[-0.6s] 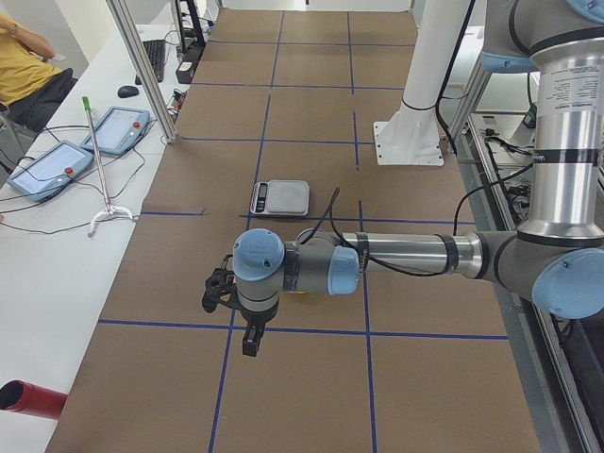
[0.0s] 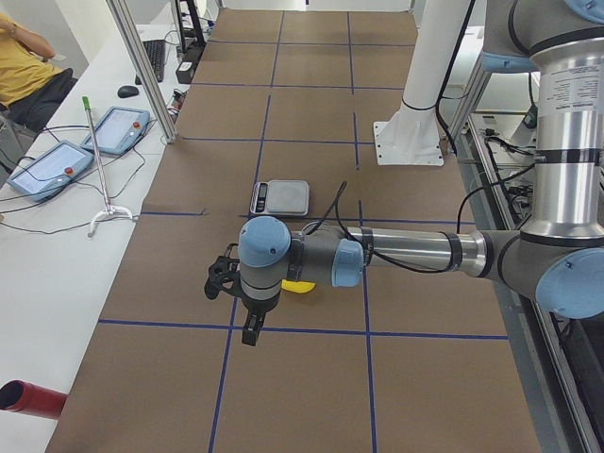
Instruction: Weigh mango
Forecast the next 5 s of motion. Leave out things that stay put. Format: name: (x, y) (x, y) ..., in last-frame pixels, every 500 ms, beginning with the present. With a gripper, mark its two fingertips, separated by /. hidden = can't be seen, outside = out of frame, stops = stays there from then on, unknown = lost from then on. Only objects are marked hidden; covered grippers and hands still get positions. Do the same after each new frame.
yellow mango: (295, 281) (295, 281) (295, 281) (295, 281) (295, 281) (295, 281) (294, 259) (292, 235) (287, 216) (283, 198) (280, 188)
black robot gripper: (248, 344)/(253, 326) (250, 331)/(255, 313) (252, 318)/(256, 301) (260, 309)/(264, 293) (271, 301)/(274, 287) (281, 294)/(283, 281) (282, 271)/(285, 259) (282, 247)/(285, 236) (279, 229)/(281, 218) (276, 210)/(278, 201) (271, 198)/(273, 188)

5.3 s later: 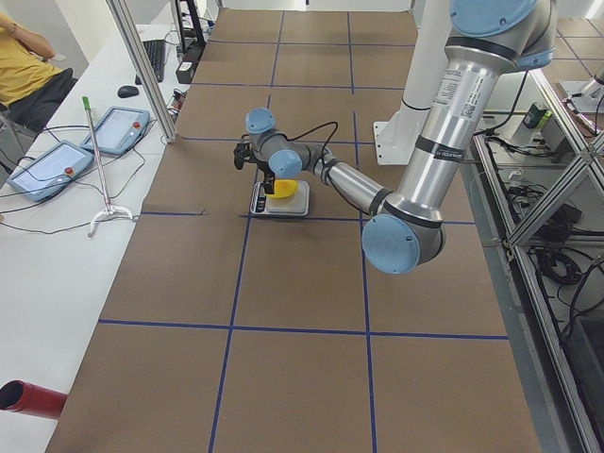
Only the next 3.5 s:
black robot gripper: (268, 193)/(270, 183) (252, 224)/(255, 213) (247, 263)/(251, 249) (251, 307)/(254, 291) (255, 331)/(259, 314) (260, 344)/(264, 326) (262, 356)/(265, 337) (261, 359)/(264, 341)

